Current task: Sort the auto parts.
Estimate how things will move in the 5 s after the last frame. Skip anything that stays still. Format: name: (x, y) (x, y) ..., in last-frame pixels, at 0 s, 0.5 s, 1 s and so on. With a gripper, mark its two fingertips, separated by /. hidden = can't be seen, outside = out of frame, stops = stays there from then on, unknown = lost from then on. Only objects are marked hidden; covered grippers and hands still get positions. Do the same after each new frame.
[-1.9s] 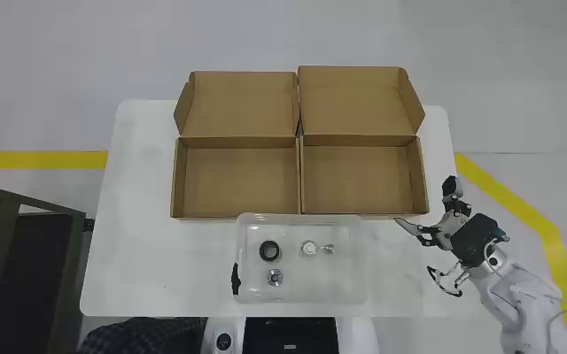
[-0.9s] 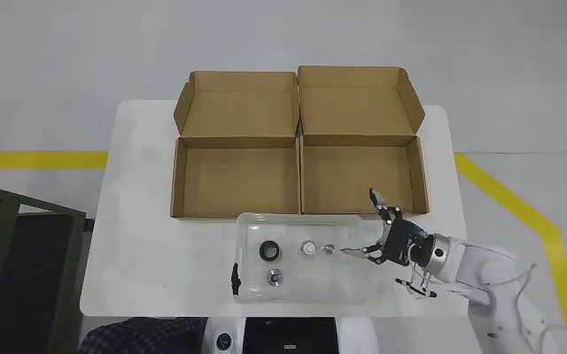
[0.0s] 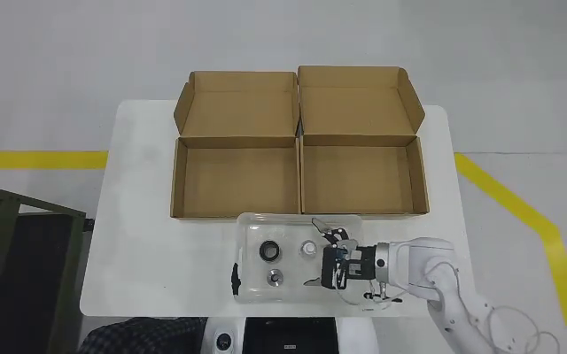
white plastic bottle: (308, 248) (308, 248) (308, 248) (307, 247) (312, 238) (341, 201) (354, 179) (346, 171) (333, 166) (322, 162) (322, 162)
robot's right gripper: (306, 288)/(311, 223) (304, 284)/(308, 225) (302, 269)/(305, 231) (298, 261)/(299, 243) (299, 255)/(302, 234) (332, 210)/(337, 191) (349, 181)/(356, 165) (334, 172)/(344, 158) (325, 158)/(336, 146) (314, 164)/(324, 152) (305, 179)/(334, 142)

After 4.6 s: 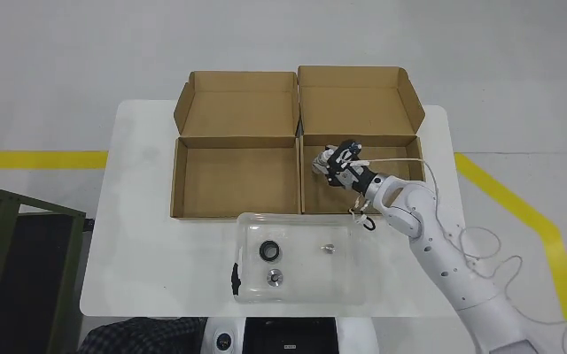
small yellowish bottle with silver cap: (328, 250) (328, 250) (328, 250) (328, 250) (328, 250) (328, 250) (328, 250) (328, 250) (323, 248) (318, 244) (319, 231)
robot's right gripper: (313, 164)/(323, 152) (306, 181)/(337, 141) (319, 213)/(346, 158) (320, 275)/(326, 209) (326, 288)/(327, 224) (327, 286)/(327, 229) (325, 277)/(325, 232) (324, 261)/(324, 239) (316, 254)/(316, 246) (306, 248)/(307, 240) (308, 236)/(310, 227)

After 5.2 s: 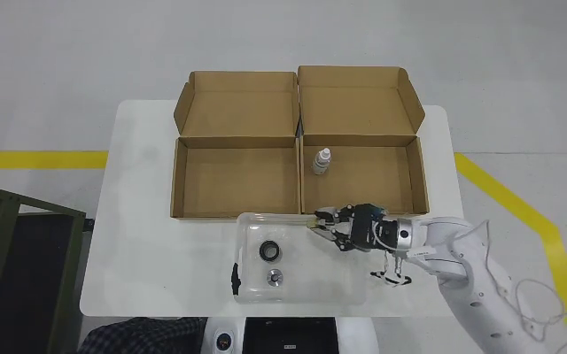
small yellowish bottle with silver cap: (323, 223) (335, 208) (341, 198) (339, 197) (349, 186) hidden hidden hidden hidden (342, 174) (342, 174)
robot's right gripper: (311, 227)/(313, 218) (322, 209)/(324, 200) (328, 203)/(331, 193) (327, 202)/(329, 192) (336, 190)/(339, 182) (335, 179)/(338, 172) (337, 177)/(340, 170) (331, 183)/(339, 165) (329, 190)/(344, 156) (314, 217)/(326, 179) (286, 257)/(291, 217)

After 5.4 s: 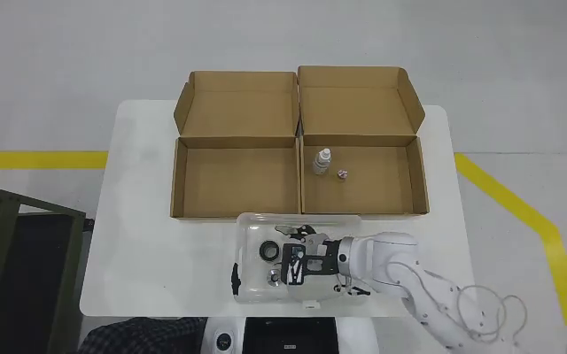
black cylindrical sleeve: (270, 251) (270, 251) (269, 251) (266, 251) (268, 246) (280, 236) (303, 219) (311, 208) (307, 196) (292, 183) (278, 171)
robot's right gripper: (276, 269)/(279, 226) (271, 270)/(273, 229) (266, 269)/(268, 231) (263, 265)/(264, 238) (262, 262)/(263, 235) (271, 255)/(273, 226) (295, 237)/(300, 206) (302, 225)/(308, 195) (298, 213)/(305, 185) (282, 198)/(292, 172) (268, 184)/(278, 161)

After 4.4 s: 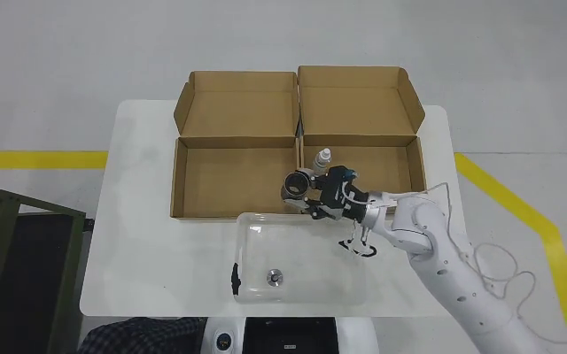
black cylindrical sleeve: (295, 186) (280, 173) (270, 163) stops
robot's right gripper: (284, 201)/(294, 175) (270, 187)/(281, 163) (263, 176)/(273, 153) (261, 171)/(272, 149) (263, 170)/(273, 150) (257, 177)/(274, 138) (251, 221)/(264, 171) (258, 266)/(264, 212) (277, 284)/(280, 231) (280, 294)/(280, 246) (275, 293)/(273, 251)

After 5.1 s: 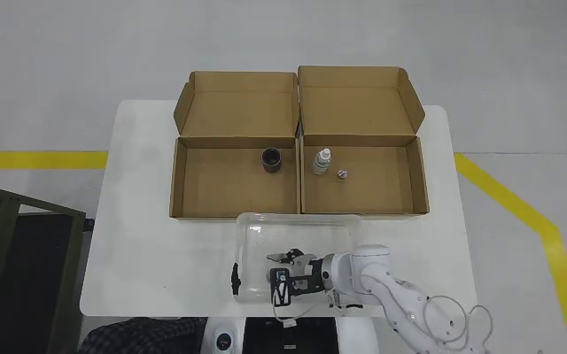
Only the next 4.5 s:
silver metal bushing: (275, 278) (272, 273) (269, 257) (282, 242) (286, 228) (290, 213) (285, 203) (278, 193) (272, 186) hidden
robot's right gripper: (274, 290)/(271, 254) (267, 281)/(266, 266) (265, 265)/(265, 249) (275, 250)/(277, 233) (289, 234)/(292, 217) (287, 221)/(291, 204) (269, 209)/(275, 194) (264, 194)/(269, 179) stops

